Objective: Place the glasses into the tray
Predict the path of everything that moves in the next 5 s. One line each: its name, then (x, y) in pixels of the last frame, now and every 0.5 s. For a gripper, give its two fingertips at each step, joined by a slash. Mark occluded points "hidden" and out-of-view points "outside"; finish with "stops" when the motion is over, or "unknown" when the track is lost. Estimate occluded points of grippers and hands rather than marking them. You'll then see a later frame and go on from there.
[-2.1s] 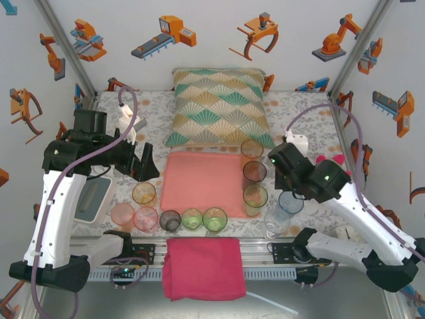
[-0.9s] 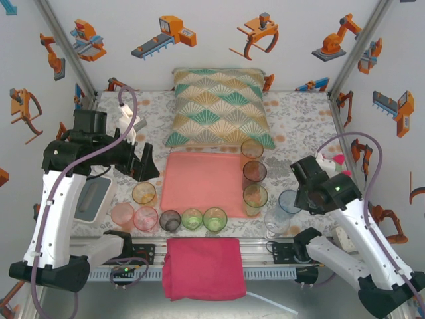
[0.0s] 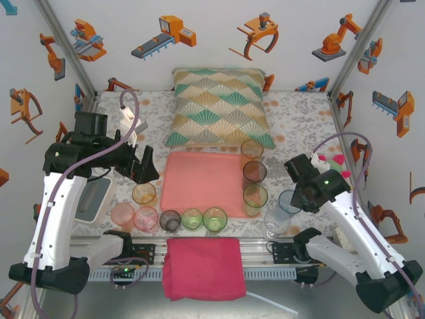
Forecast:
tall blue glass: (288, 206) (288, 206) (287, 205) (287, 204) (289, 203) (292, 201) (292, 183) (292, 165) (287, 146) (271, 131) (253, 129)
robot's right gripper: (303, 195)/(312, 198) (303, 195)/(310, 197) (305, 195)/(309, 197) (307, 195)/(309, 196) (310, 195)/(310, 195) (314, 194)/(314, 194) (316, 184)/(316, 184) (315, 157)/(315, 157) (308, 134)/(308, 134) (294, 117)/(294, 117) (263, 108)/(263, 108)

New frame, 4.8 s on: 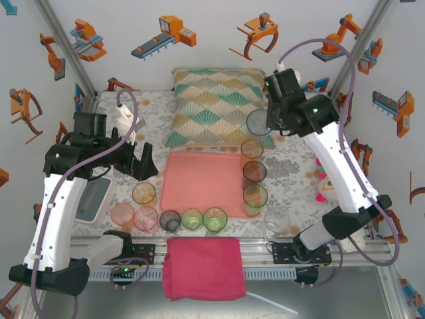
tall blue glass: (258, 126) (246, 133) (234, 139) (222, 146) (221, 152) (222, 155) (223, 156) (224, 156) stops
robot's right gripper: (277, 111)/(277, 111) (246, 112)/(246, 112) (237, 123)/(237, 123) (236, 131)/(236, 131) (234, 138)/(234, 138) (235, 140)/(235, 140) (237, 141)/(237, 141) (237, 141)/(237, 141) (236, 141)/(239, 141) stops

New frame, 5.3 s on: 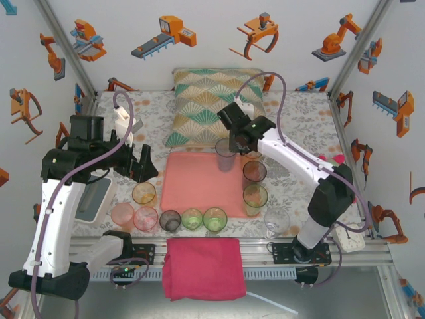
tall clear glass: (276, 223) (276, 223) (276, 223) (276, 223) (276, 223) (276, 223) (279, 219) (283, 213) (289, 199) (286, 177) (269, 154)
robot's right gripper: (238, 138)/(243, 138) (240, 137)/(246, 137) (296, 182)/(304, 184) (295, 196)/(304, 199) (292, 205)/(301, 208) (293, 210)/(300, 212) (299, 210)/(299, 210) (302, 206)/(302, 206) (309, 191)/(309, 191) (310, 168)/(310, 168) (292, 139)/(292, 139)

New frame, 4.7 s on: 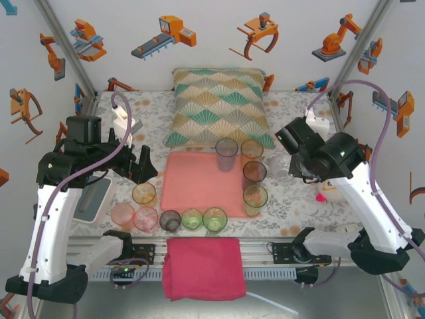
tall clear glass: (282, 167) (260, 146) (240, 150) (226, 158) (224, 164) (222, 169) (223, 171) stops
robot's left gripper: (137, 148)/(157, 160) (137, 150)/(157, 162) (138, 142)/(158, 150) (138, 143)/(158, 151) (138, 146)/(158, 154) (139, 147)/(158, 155) stops
robot's right gripper: (304, 158)/(304, 158) (280, 129)/(280, 129) (251, 126)/(251, 126) (240, 142)/(240, 142) (236, 148)/(236, 148) (235, 155)/(235, 155) (235, 158)/(235, 158) (237, 160)/(237, 160) stops

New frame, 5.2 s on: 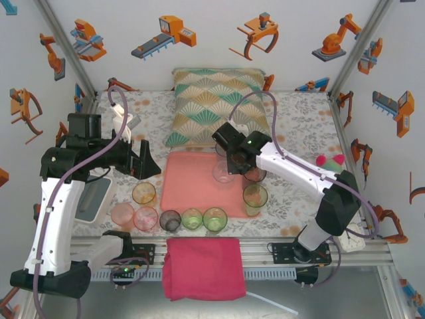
robot's left gripper: (140, 149)/(159, 157) (141, 149)/(159, 157) (141, 149)/(160, 157) (141, 149)/(160, 157) (157, 155)/(173, 167) (188, 162)/(202, 178) (209, 176)/(218, 193) (218, 185)/(226, 200) (219, 195)/(224, 207) (219, 197)/(224, 208) (220, 199)/(224, 208)
robot's right gripper: (237, 161)/(237, 161) (236, 161)/(240, 161) (235, 160)/(241, 160) (234, 154)/(240, 154) (248, 141)/(255, 141) (279, 147)/(286, 149) (283, 155)/(290, 158) (289, 159)/(296, 161) stops

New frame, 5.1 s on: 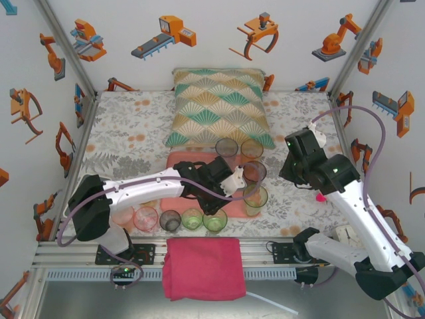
short green glass: (215, 221) (215, 220) (216, 219) (216, 218) (218, 213) (220, 209) (222, 206) stops
robot's left gripper: (220, 200)/(224, 208) (220, 201)/(223, 206) (221, 203)/(222, 205) (221, 200)/(222, 202) (224, 192)/(225, 194) (226, 190)/(227, 191) (227, 187)/(228, 188) (229, 186)/(230, 188) (230, 186)/(231, 188) (229, 185)/(232, 190) (227, 185)/(231, 193)

